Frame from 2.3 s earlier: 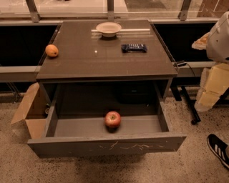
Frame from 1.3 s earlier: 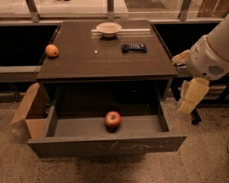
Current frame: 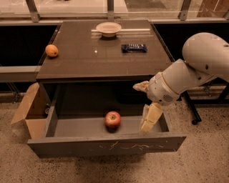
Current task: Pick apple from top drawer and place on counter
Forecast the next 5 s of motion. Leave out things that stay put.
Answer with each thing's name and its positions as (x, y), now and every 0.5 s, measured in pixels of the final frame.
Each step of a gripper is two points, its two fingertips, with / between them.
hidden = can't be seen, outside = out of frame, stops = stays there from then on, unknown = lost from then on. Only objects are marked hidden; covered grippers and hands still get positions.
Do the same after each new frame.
red apple: (113, 119) (113, 119) (113, 119) (113, 119) (113, 119) (113, 119) (113, 119) (113, 119) (114, 118) (119, 113) (126, 99)
robot gripper: (133, 87)/(142, 133) (129, 89)/(134, 131) (124, 91)/(128, 131) (117, 96)/(120, 126) (113, 100)/(116, 125) (111, 102)/(114, 126) (110, 103)/(113, 129) (109, 108)/(112, 130) (110, 109)/(113, 128) (114, 103)/(116, 121) (120, 88)/(124, 109)

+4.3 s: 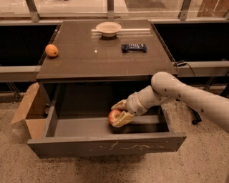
red apple: (116, 118) (123, 103) (125, 97) (123, 88) (122, 69) (123, 56) (123, 52) (124, 49) (124, 48) (124, 49) (123, 50)
robot gripper: (112, 108)/(114, 125) (118, 93)/(121, 113) (119, 86)/(123, 107) (118, 78)/(121, 98) (117, 57)/(119, 79) (120, 44)/(119, 66) (122, 41)/(118, 60) (123, 39)/(118, 56) (124, 39)/(118, 54) (125, 40)/(119, 55) (130, 38)/(121, 58)

